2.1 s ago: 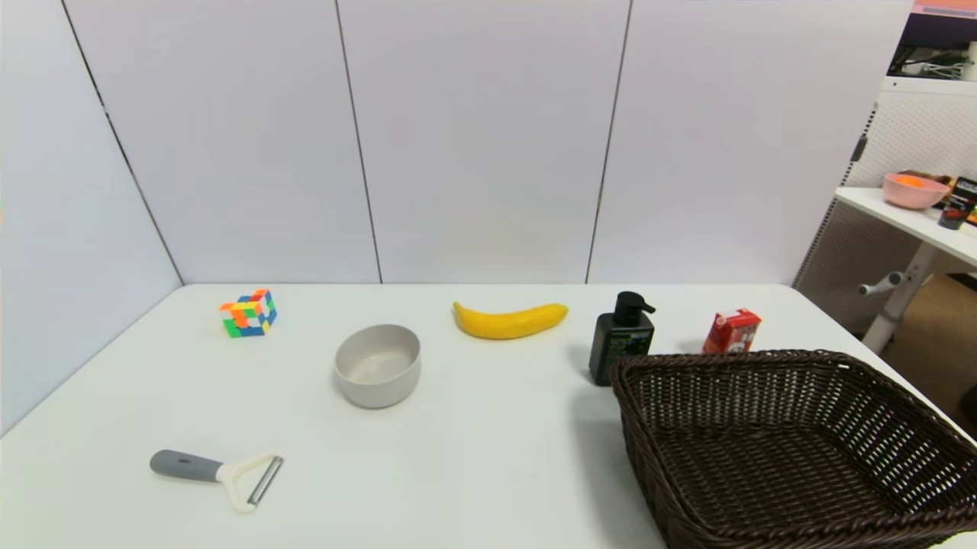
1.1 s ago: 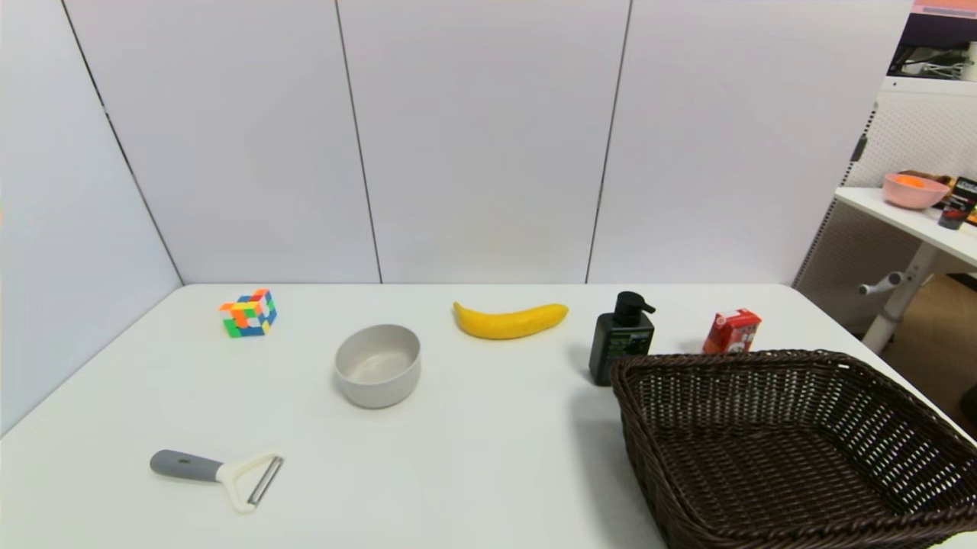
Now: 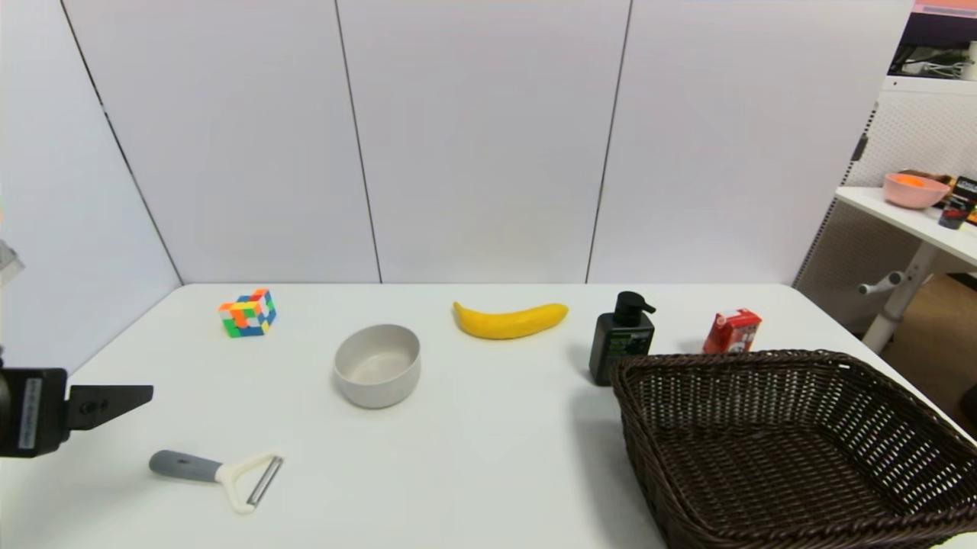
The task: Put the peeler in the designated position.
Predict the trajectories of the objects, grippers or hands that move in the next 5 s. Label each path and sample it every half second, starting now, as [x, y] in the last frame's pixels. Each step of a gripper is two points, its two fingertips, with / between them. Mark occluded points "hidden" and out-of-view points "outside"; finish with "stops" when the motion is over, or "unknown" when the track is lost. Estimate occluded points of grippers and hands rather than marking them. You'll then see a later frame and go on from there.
robot's left gripper: [20, 393]/[140, 396] [66, 426]/[183, 398] [86, 449]/[198, 407] [111, 469]/[216, 414] [125, 486]/[226, 424] [148, 496]/[241, 426] [138, 512]/[236, 442] [134, 520]/[234, 449] [133, 520]/[233, 450] [132, 517]/[231, 446] [149, 503]/[216, 455]

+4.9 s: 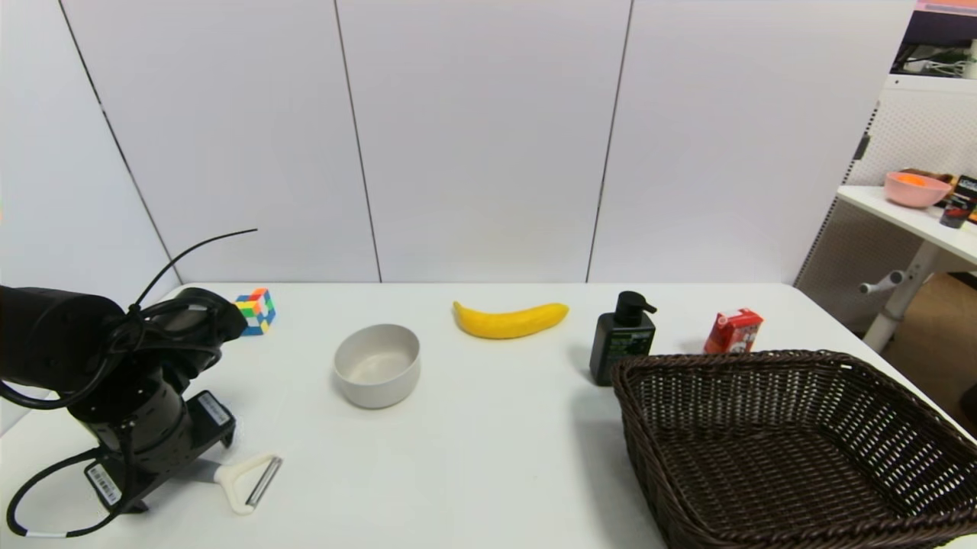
white peeler with gray handle: [218, 477] [205, 495] [207, 449] [237, 410] [321, 389] [405, 369] [454, 367] stops
robot's left gripper: [139, 509]/[224, 448] [176, 485]/[191, 475] [183, 458]/[197, 448] [198, 361]/[213, 356] [338, 281]/[351, 280] [449, 294]/[460, 294] [463, 344]/[473, 344] [459, 353]/[469, 353] [445, 349]/[483, 350] [450, 296]/[509, 294] [278, 232]/[368, 228]

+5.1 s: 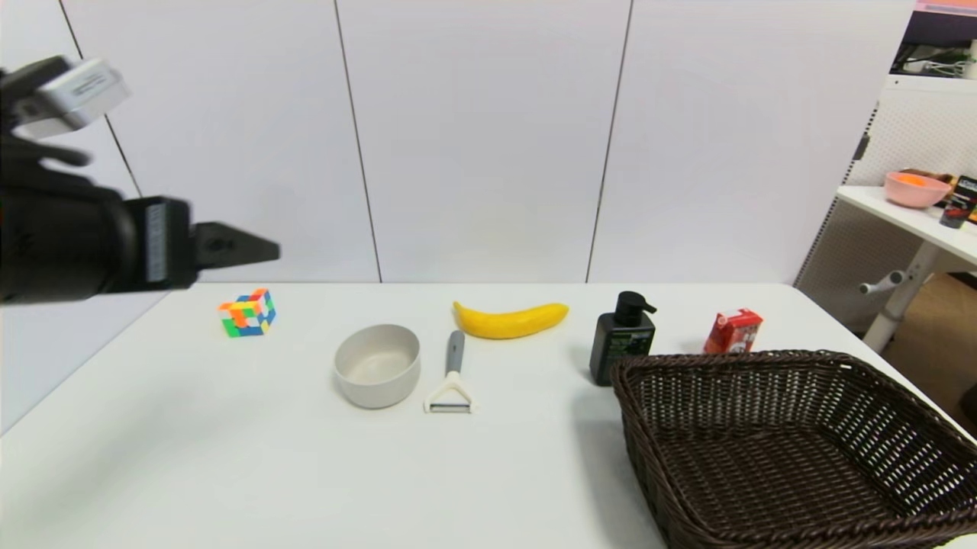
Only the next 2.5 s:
robot's left gripper: [181, 252]/[285, 250] outside/[20, 446] outside outside outside outside

